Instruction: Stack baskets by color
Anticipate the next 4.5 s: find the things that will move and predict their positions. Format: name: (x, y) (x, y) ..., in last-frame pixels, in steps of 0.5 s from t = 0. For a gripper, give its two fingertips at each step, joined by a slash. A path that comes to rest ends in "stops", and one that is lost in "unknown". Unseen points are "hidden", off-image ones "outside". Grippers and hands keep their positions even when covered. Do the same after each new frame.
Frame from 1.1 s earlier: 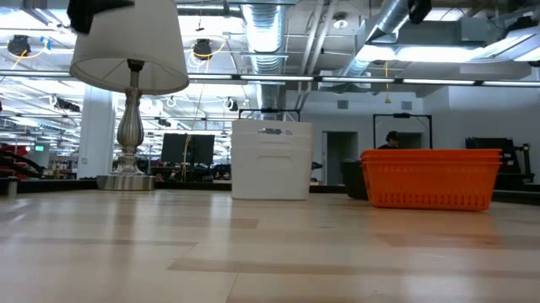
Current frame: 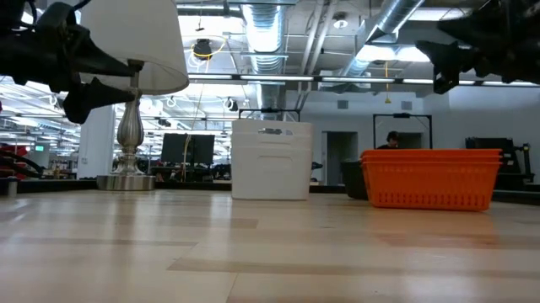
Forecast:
robot's left gripper: (134, 97)/(134, 75) (134, 96)/(134, 77) (127, 89)/(110, 71) (129, 92)/(115, 75) stops
robot's right gripper: (436, 23)/(415, 45) (435, 72)/(415, 89) (440, 97)/(421, 113) (441, 102)/(422, 117) stops

